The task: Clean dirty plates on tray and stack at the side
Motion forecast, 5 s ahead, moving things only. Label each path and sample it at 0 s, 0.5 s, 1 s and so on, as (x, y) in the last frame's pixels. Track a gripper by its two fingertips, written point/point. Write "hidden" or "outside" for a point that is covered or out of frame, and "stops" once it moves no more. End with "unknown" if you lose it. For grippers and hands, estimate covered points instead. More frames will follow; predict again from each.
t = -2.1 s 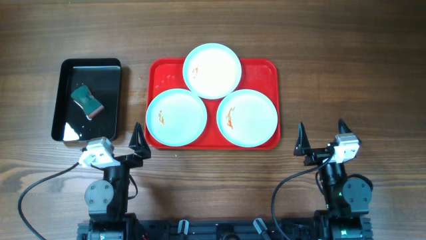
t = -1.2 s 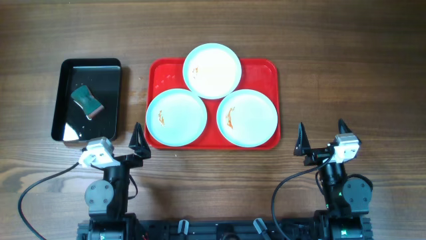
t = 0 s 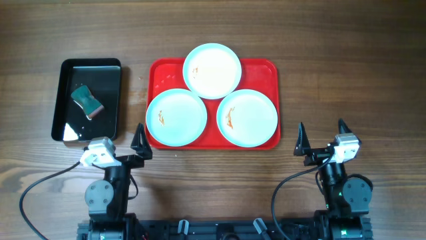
green and pink sponge: (87, 102) (87, 102) (87, 102) (87, 102) (87, 102) (87, 102) (90, 101) (94, 108) (98, 113) (97, 113) (87, 94)
robot's left gripper: (108, 129)/(140, 125) (135, 121)/(164, 134) (129, 95)/(157, 86) (60, 95)/(84, 71) (85, 110)/(97, 99) (90, 103)/(90, 103) (93, 100)/(93, 100) (97, 108)/(97, 107) (91, 109)/(100, 101) (99, 112)/(99, 112) (95, 108)/(95, 108)

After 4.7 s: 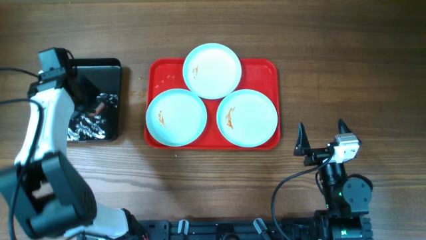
green and pink sponge: (93, 103) (83, 89) (102, 105) (154, 111) (176, 114) (167, 116) (165, 117) (168, 120) (173, 121) (166, 116) (175, 117)
robot's left gripper: (88, 98)/(88, 98) (80, 82)/(80, 82) (91, 83)/(91, 83) (180, 87)/(180, 87) (183, 115)/(183, 115) (168, 115)/(168, 115) (166, 116)/(166, 116) (168, 116)/(168, 116) (179, 117)/(179, 117) (158, 109)/(158, 109) (176, 110)/(177, 110)
robot's right gripper: (302, 123)/(339, 120) (302, 123)/(339, 120) (302, 123)/(339, 120) (301, 124)/(337, 119) (285, 100)/(301, 98) (213, 78)/(235, 76) (198, 107)/(210, 105) (204, 108)/(204, 108) (203, 108)/(204, 108) stops

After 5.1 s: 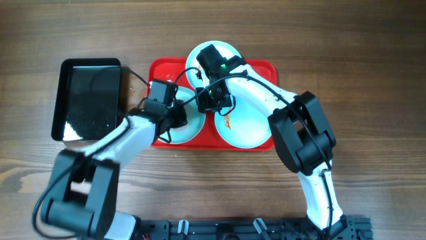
green and pink sponge: (178, 118) (163, 116) (158, 114) (170, 119) (153, 103) (106, 104) (88, 112) stops
light blue plate: (176, 115) (175, 115) (175, 116) (175, 117) (175, 117) (187, 98) hidden (182, 91) (181, 94) (194, 89) (186, 87)
robot's left gripper: (180, 114)/(180, 114) (162, 106)/(162, 106) (157, 108)/(157, 108) (177, 124)/(177, 124) (149, 99)/(149, 99) (95, 102)/(96, 102) (86, 108)/(86, 108) stops
robot's right gripper: (203, 111)/(203, 111) (204, 112)/(204, 112) (203, 114)/(203, 114) (203, 114)/(203, 114) (203, 115)/(203, 115) (211, 93)/(212, 93) (223, 81)/(224, 81) (198, 77)/(198, 77) (195, 86)/(195, 86) (216, 80)/(217, 80) (202, 70)/(202, 70)

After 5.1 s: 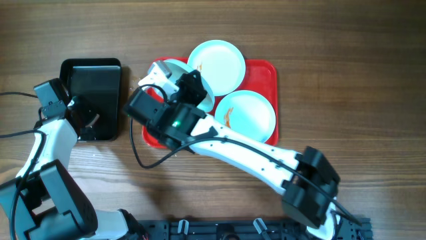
green and pink sponge: (87, 113) (87, 113) (87, 113) (87, 113) (87, 113) (90, 108) (117, 85) (130, 85) (131, 87) (145, 94) (175, 111)
light blue plate: (184, 87) (173, 89) (196, 79) (254, 60) (334, 72) (349, 74) stops
light blue plate: (216, 67) (216, 67) (216, 67) (216, 67) (216, 67) (216, 67) (216, 67) (212, 68) (197, 81) (182, 100) (180, 108)
robot's left gripper: (84, 110)/(84, 110) (84, 111)/(85, 111) (85, 112)/(85, 112) (85, 112)/(85, 112) (85, 111)/(85, 111) (85, 109)/(85, 109) (111, 80)/(111, 80) (130, 87)/(130, 87) (131, 87)/(131, 87) (133, 88)/(133, 88) (181, 108)/(181, 108)
robot's right gripper: (196, 72)/(196, 72) (178, 79)/(178, 79) (230, 62)/(230, 62) (340, 55)/(341, 55) (378, 84)/(379, 86) (311, 56)/(318, 63) (235, 67)/(259, 67) (238, 70)/(243, 71) (226, 77)/(226, 77) (208, 98)/(208, 98) (207, 103)/(207, 103)

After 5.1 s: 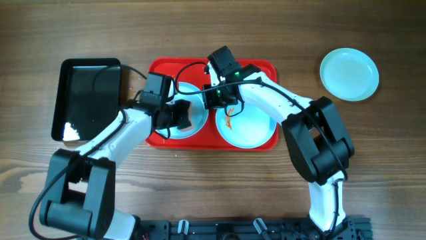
green and pink sponge: (183, 115) (167, 112) (167, 107) (183, 109) (169, 104) (155, 100) (156, 105) stops
light blue plate: (179, 111) (177, 105) (179, 107) (183, 113) (185, 112) (186, 109) (183, 102) (192, 87) (204, 64) (207, 59) (215, 61)
robot's left gripper: (186, 115)/(186, 115) (169, 113)/(169, 113) (163, 91)/(163, 91) (187, 109)/(187, 109) (161, 111)/(161, 111) (153, 100)/(153, 100) (155, 103)/(155, 103) stops
robot's right gripper: (207, 104)/(207, 104) (207, 106)/(207, 106) (209, 107)/(210, 107) (210, 107)/(210, 107) (211, 110)/(212, 110) (213, 96)/(214, 95) (210, 86)/(215, 85) (210, 95)/(210, 95) (237, 48)/(237, 48) (224, 43)/(225, 43) (222, 53)/(223, 53)

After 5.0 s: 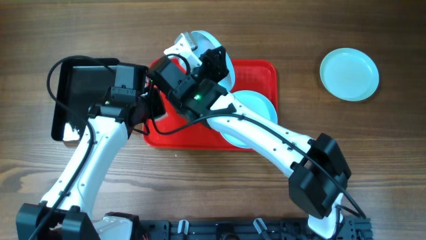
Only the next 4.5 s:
green and pink sponge: (156, 105) (157, 105) (159, 104) (160, 104) (161, 103) (169, 106) (179, 110) (177, 111) (180, 116) (184, 121)
light blue plate: (207, 63) (321, 38) (346, 48) (349, 66) (350, 73) stops
light blue plate: (247, 119) (247, 119) (247, 119) (247, 119) (243, 118) (217, 115) (198, 117) (197, 117) (195, 117) (193, 117)
robot's left gripper: (156, 103)/(156, 103) (156, 103)/(156, 103) (156, 102)/(156, 102) (157, 102)/(157, 102) (161, 103)/(161, 103) (168, 100)/(168, 100) (182, 109)/(182, 109) (176, 108)/(176, 108) (193, 115)/(193, 115) (187, 121)/(187, 121)
robot's right gripper: (222, 49)/(222, 49) (338, 39)/(338, 39) (379, 81)/(380, 82) (358, 71)/(366, 81) (252, 102)/(268, 97) (236, 109)/(236, 109) (218, 112)/(237, 112) (222, 123)/(222, 123) (222, 117)/(222, 117) (222, 118)/(222, 118)

